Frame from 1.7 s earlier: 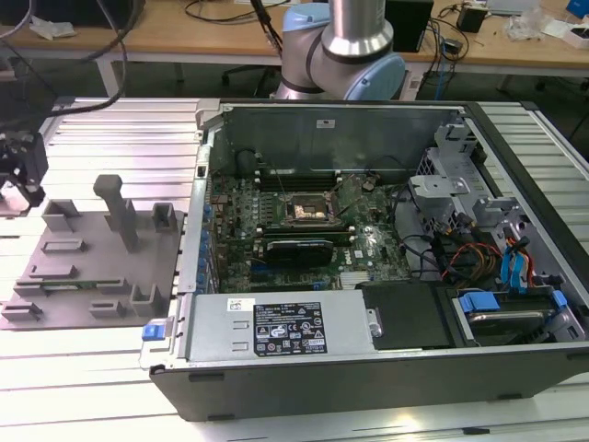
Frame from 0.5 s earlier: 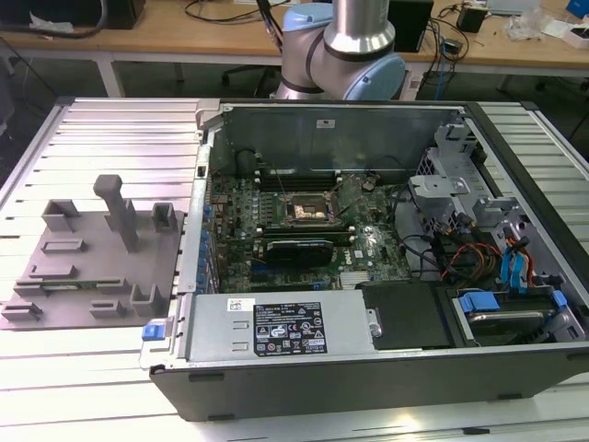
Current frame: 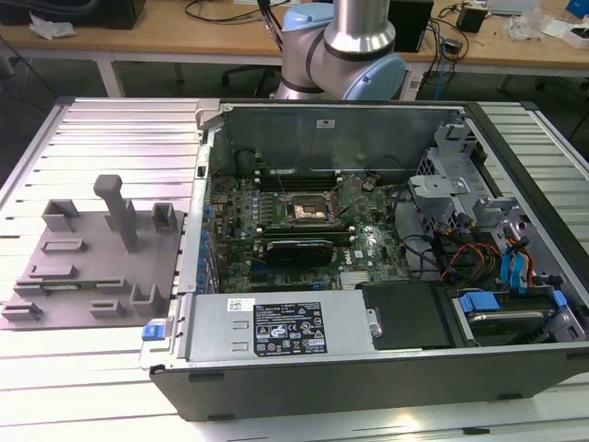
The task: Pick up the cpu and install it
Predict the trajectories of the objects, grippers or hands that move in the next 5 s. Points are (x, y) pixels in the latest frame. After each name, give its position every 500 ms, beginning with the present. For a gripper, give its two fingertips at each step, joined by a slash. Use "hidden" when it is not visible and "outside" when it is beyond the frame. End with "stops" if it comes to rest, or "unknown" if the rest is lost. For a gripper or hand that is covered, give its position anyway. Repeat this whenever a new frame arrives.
silver square CPU: hidden hidden hidden hidden hidden hidden hidden (9, 117) (31, 117) (54, 117) (76, 117)
gripper: outside outside outside outside outside (5, 121)/outside (17, 121)/outside (33, 121)/outside (56, 121)/(11, 121) (76, 121)/(31, 121) (103, 121)/(59, 121)

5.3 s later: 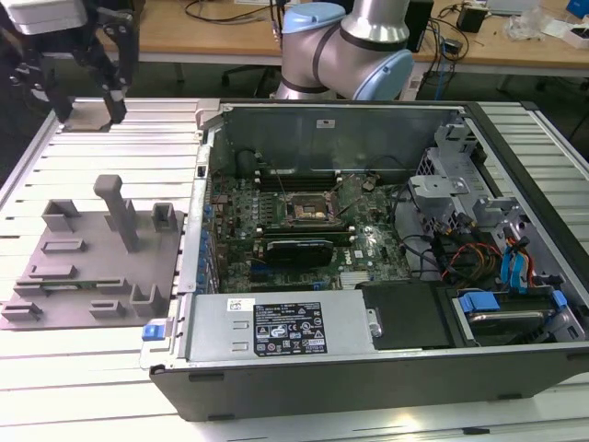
silver square CPU: (89, 117) (114, 117) (139, 117) (164, 117) (189, 117) (216, 117) (244, 117) (272, 118) (299, 118) (321, 118) (326, 123)
gripper: (125, 121)/(81, 121) (152, 122)/(108, 121) (176, 122)/(133, 121) (197, 122)/(154, 121) (217, 122)/(175, 121) (237, 122)/(195, 122) (265, 122)/(223, 122) (292, 122)/(250, 122) (321, 122)/(280, 122) (344, 122)/(303, 122) (345, 127)/(304, 127)

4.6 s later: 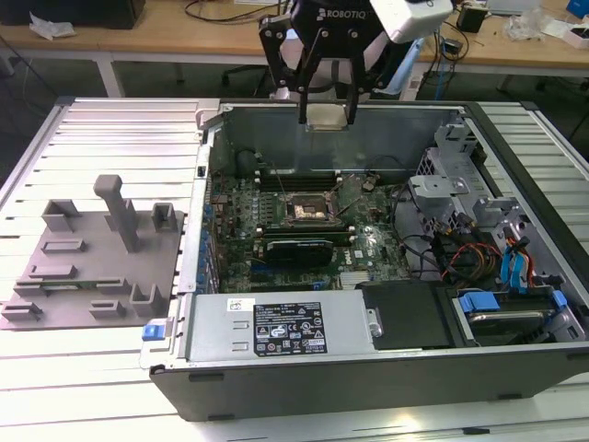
silver square CPU: (326, 118) (326, 124) (327, 132) (327, 141) (328, 151) (329, 158) (331, 164) (332, 167) stops
gripper: (345, 122)/(304, 122) (345, 128)/(305, 128) (345, 137)/(306, 137) (345, 146)/(307, 146) (344, 156)/(307, 156) (344, 163)/(308, 163) (350, 168)/(314, 168) (350, 172)/(315, 172) stops

